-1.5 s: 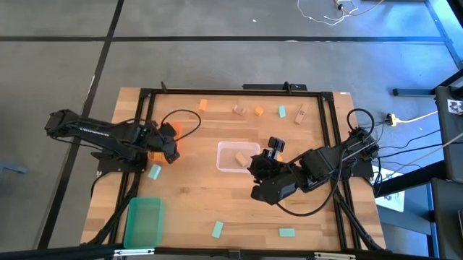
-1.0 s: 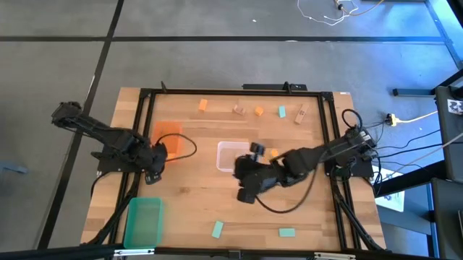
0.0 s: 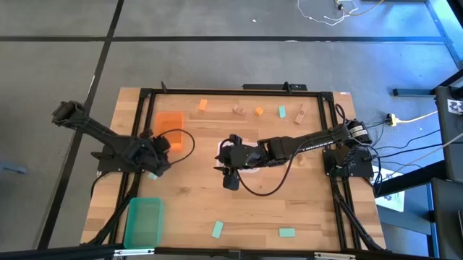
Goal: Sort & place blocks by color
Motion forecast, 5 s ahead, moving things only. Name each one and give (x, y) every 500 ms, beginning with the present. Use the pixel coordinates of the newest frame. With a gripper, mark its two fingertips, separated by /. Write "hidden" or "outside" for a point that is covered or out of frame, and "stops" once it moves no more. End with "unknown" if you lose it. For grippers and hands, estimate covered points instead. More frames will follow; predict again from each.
orange plastic bin: (169, 131) (169, 131) (169, 130) (169, 129) (168, 129) (166, 123) (165, 121) (167, 115) (169, 107) stops
orange cube: hidden hidden hidden (163, 143) (163, 142) (165, 137) (166, 135) (169, 129) (172, 121) stops
orange block: (173, 147) (173, 146) (173, 145) (173, 144) (173, 143) (174, 135) (175, 132) (177, 125) (180, 116) stops
robot's left gripper: (165, 144)/(169, 150) (170, 134)/(174, 141) (164, 132)/(167, 140) (157, 129)/(160, 137) (153, 127)/(156, 135) stops
robot's right gripper: (214, 169)/(216, 160) (214, 169)/(215, 159) (200, 169)/(201, 160) (176, 164)/(176, 155) (176, 152)/(178, 145) (177, 142)/(179, 136) (172, 150)/(174, 143) (176, 129)/(179, 123) (175, 126)/(178, 120) (169, 137)/(171, 130) (174, 150)/(173, 143)

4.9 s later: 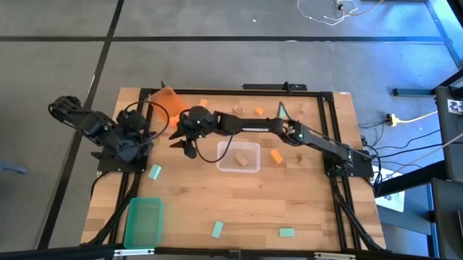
orange plastic bin: (169, 107) (169, 107) (169, 107) (170, 106) (170, 106) (176, 104) (180, 102) stops
orange cube: (172, 121) hidden hidden hidden hidden (190, 113) (193, 110) stops
orange block: (180, 116) (180, 116) (180, 116) hidden hidden (193, 105) (195, 103) stops
robot's left gripper: (151, 126)/(156, 133) (156, 130)/(162, 134) (158, 133)/(163, 135) (165, 133)/(165, 133) (167, 125)/(167, 125) (174, 116)/(174, 116) (177, 109)/(177, 109) (174, 112)/(174, 112) (171, 147)/(171, 147) (160, 162)/(160, 162) (168, 166)/(168, 166)
robot's right gripper: (170, 146)/(169, 139) (191, 165)/(187, 157) (202, 170)/(197, 159) (208, 182)/(203, 172) (208, 183)/(203, 173) (208, 183)/(203, 173) (208, 183)/(203, 172) (212, 159)/(213, 149) (227, 160)/(228, 150) (230, 168)/(230, 158) (239, 141)/(244, 133)

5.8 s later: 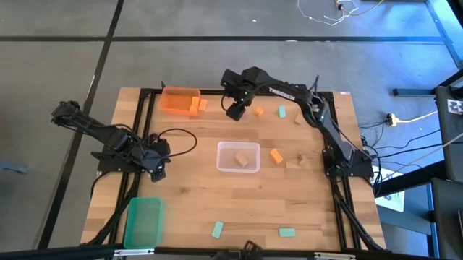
robot's left gripper: (171, 161)/(171, 161) (172, 157)/(172, 157) (173, 153)/(173, 153) stops
robot's right gripper: (238, 112)/(242, 106) (241, 108)/(244, 103) (242, 109)/(244, 104) (241, 110)/(244, 105) (243, 114)/(245, 109) (244, 112)/(246, 107) (244, 112)/(245, 108) (246, 116)/(248, 111) (247, 121)/(248, 116) (249, 121)/(250, 116) (240, 142)/(240, 137)

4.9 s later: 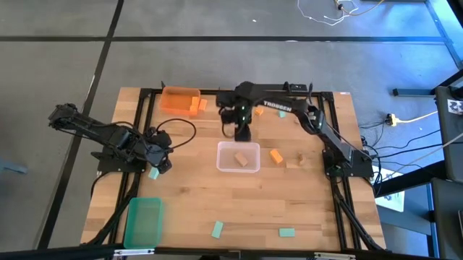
robot's left gripper: (174, 151)/(174, 151) (173, 151)/(173, 151) (173, 152)/(173, 152) (173, 153)/(173, 153) (171, 155)/(171, 155) (160, 158)/(160, 158) (164, 169)/(164, 169) (164, 172)/(164, 172) (164, 172)/(164, 172) (163, 172)/(163, 172) (156, 170)/(162, 173)
robot's right gripper: (241, 136)/(241, 131) (239, 160)/(239, 154) (237, 161)/(236, 155) (235, 162)/(234, 156) (237, 164)/(236, 154) (231, 161)/(229, 149) (233, 161)/(231, 149) (243, 161)/(240, 148) stops

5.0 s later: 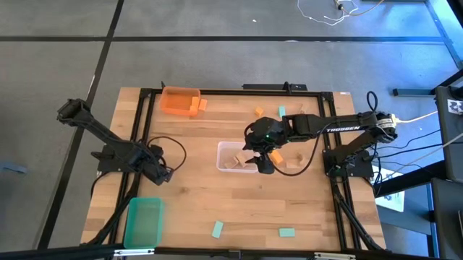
robot's left gripper: (156, 170)/(162, 173) (153, 171)/(161, 174) (163, 175)/(171, 177) (163, 173)/(171, 177) (158, 170)/(166, 174) (161, 171)/(169, 176) (163, 171)/(169, 176) (167, 174)/(171, 178) (164, 194)/(164, 201) (147, 210)/(146, 216) (145, 208)/(145, 217)

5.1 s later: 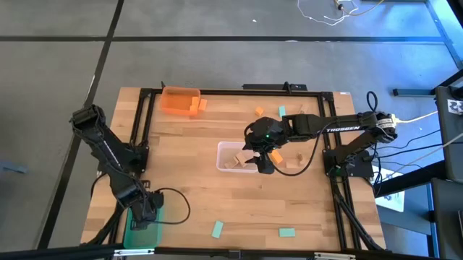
orange block: (276, 156) (276, 156) (276, 156) (276, 156) (276, 156) (276, 156) (275, 157) hidden hidden hidden (223, 173)
robot's left gripper: (145, 208)/(145, 217) (157, 200)/(156, 209) (167, 186)/(166, 195) (169, 171)/(170, 180) (170, 170)/(171, 179) (170, 170)/(171, 179) (170, 170)/(171, 179) (170, 170)/(171, 179) (172, 169)/(172, 178) (186, 166)/(183, 175) (198, 170)/(195, 178)
robot's right gripper: (245, 163)/(243, 151) (245, 163)/(243, 151) (245, 163)/(246, 152) (262, 147)/(272, 141) (273, 153)/(283, 148) (273, 159)/(282, 153) (273, 164)/(282, 158) (273, 163)/(277, 159) (270, 154)/(274, 150) (237, 167)/(240, 162) (229, 179)/(230, 174)

